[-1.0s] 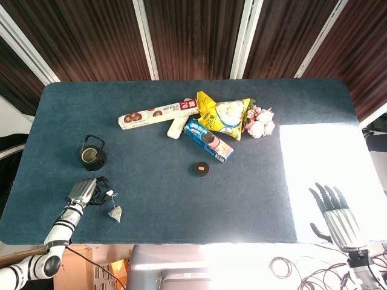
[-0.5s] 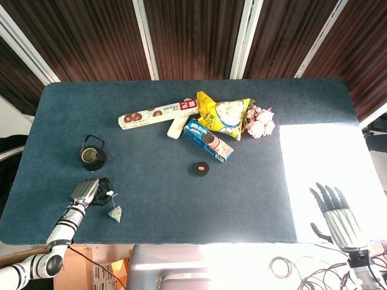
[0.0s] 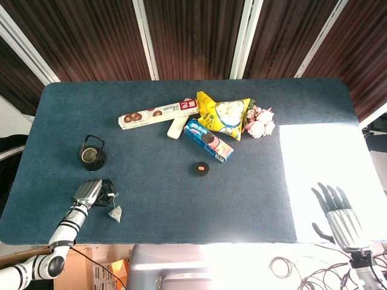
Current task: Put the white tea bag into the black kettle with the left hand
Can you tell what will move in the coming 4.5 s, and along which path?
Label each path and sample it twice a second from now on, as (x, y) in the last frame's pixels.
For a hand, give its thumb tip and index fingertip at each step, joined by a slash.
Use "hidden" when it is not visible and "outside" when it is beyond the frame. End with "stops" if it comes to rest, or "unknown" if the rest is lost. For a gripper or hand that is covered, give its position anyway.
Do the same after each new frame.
white tea bag: (115, 213) (115, 213) (115, 213) (91, 175) (89, 149) (86, 158) (89, 156) stops
left hand: (112, 196)/(113, 192) (112, 198)/(112, 194) (102, 178)/(100, 175) (79, 152)/(77, 149) (71, 137)/(68, 134) (74, 140)/(72, 137) (81, 150)/(80, 147) (87, 175)/(85, 171) (85, 200)/(81, 169) (70, 232)/(66, 191)

